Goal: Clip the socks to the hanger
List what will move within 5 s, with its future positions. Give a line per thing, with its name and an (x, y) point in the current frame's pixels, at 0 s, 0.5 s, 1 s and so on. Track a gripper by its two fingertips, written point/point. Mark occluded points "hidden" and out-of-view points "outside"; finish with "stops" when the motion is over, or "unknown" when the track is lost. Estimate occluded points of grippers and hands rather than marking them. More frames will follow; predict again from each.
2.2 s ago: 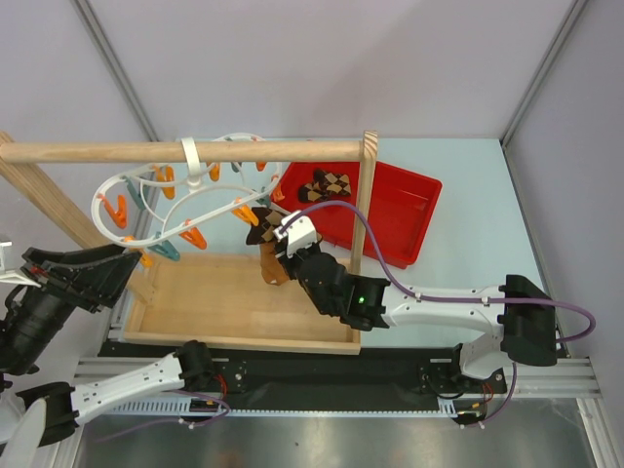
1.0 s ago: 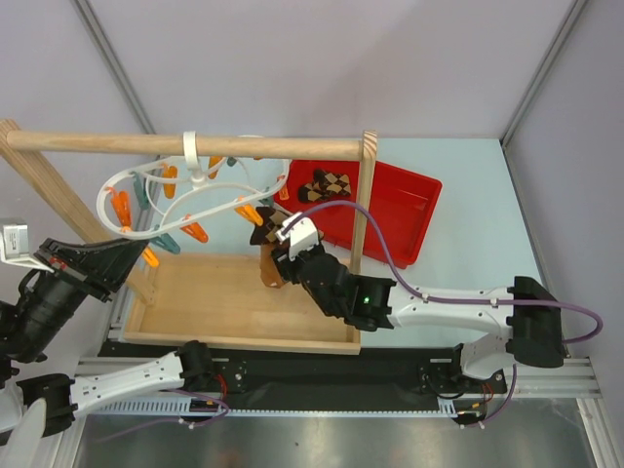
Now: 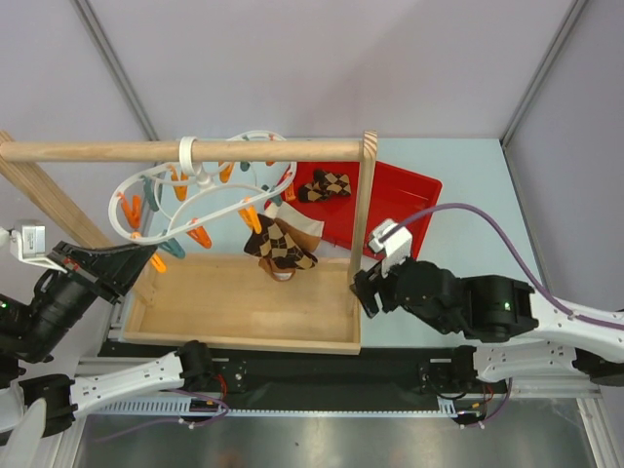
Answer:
brown argyle sock: (326, 185) (326, 185) (326, 185) (326, 185) (327, 185) (332, 188) (343, 197) (343, 198) (345, 201) (357, 200) (372, 217)
brown argyle sock: (279, 245) (272, 257) (280, 243) (284, 235) (285, 232) stops
white clip hanger with orange and teal pegs: (202, 193) (204, 193) (207, 190) (210, 185) (212, 183) stops
robot's left gripper: (151, 244)/(152, 244) (154, 244)/(154, 245) (163, 247)/(163, 247) (175, 248)/(176, 248) (178, 248)/(178, 248) (178, 247)/(178, 247) (180, 248)/(180, 248) stops
robot's right gripper: (351, 287)/(376, 266) (431, 224)/(458, 233) (362, 162)/(379, 167) (340, 174)/(352, 180) (340, 183)/(350, 186) (354, 182)/(367, 183) (368, 185)/(385, 188) (352, 196)/(365, 201) (362, 200)/(362, 200) (367, 167)/(367, 167) (371, 225)/(378, 220)

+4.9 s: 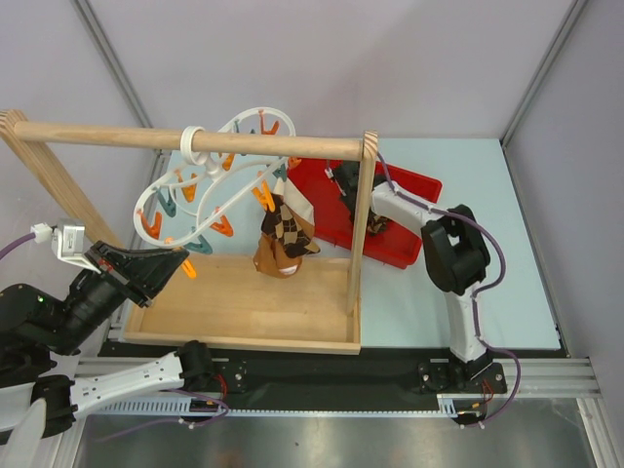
brown argyle sock: (371, 216) (382, 220) (382, 220) (380, 214) (368, 208) (377, 225) (379, 227) (378, 226) (388, 250) (403, 282) (405, 311)
robot's left gripper: (184, 250)/(184, 250) (184, 250)/(184, 250) (184, 249)/(184, 250) (184, 250)/(184, 250) (185, 250)/(185, 250) (185, 250)/(185, 250) (187, 249)/(187, 250) (189, 249)/(189, 249) (191, 250)/(191, 250) (197, 250)/(197, 250) (198, 250)/(198, 250)
robot's right gripper: (369, 217)/(373, 214) (374, 210)/(394, 208) (379, 211)/(396, 216) (386, 205)/(387, 205) (372, 196)/(372, 196) (374, 227)/(392, 222) (379, 208)/(394, 210) (382, 214)/(387, 215) (407, 197)/(407, 197) (432, 216)/(432, 216) (407, 283)/(407, 283)

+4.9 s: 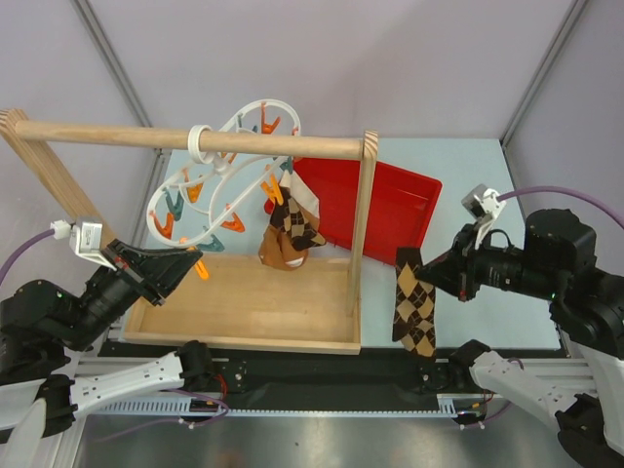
brown argyle sock: (414, 306) (355, 352) (273, 333) (254, 319) (241, 307) (241, 306) (230, 301) (218, 296) (236, 298) (256, 294) (258, 304)
brown argyle sock: (295, 221) (297, 221) (298, 225) (303, 230) (299, 231) (304, 232) (298, 230) (291, 228) (289, 228) (285, 218) (285, 220)
white clip hanger with orange and teal pegs: (223, 179) (225, 179) (232, 181) (238, 184) (238, 184) (238, 184) (226, 188) (214, 191) (215, 190) (210, 191) (210, 192)
robot's left gripper: (197, 250)/(197, 250) (200, 250)/(200, 250) (205, 252)/(205, 252) (206, 254)/(206, 254) (206, 254)/(206, 254) (206, 254)/(206, 254) (195, 252)/(203, 262) (174, 268)/(178, 279) (203, 281)/(211, 289) (249, 296)/(264, 299) (279, 309)/(293, 315)
robot's right gripper: (416, 270)/(416, 270) (360, 339)/(360, 339) (260, 321)/(260, 321) (241, 300)/(241, 300) (237, 298)/(237, 298) (229, 287)/(229, 287) (224, 282)/(225, 281) (224, 293)/(241, 265) (284, 323)/(305, 292) (335, 337)/(356, 311) (358, 326)/(379, 310)

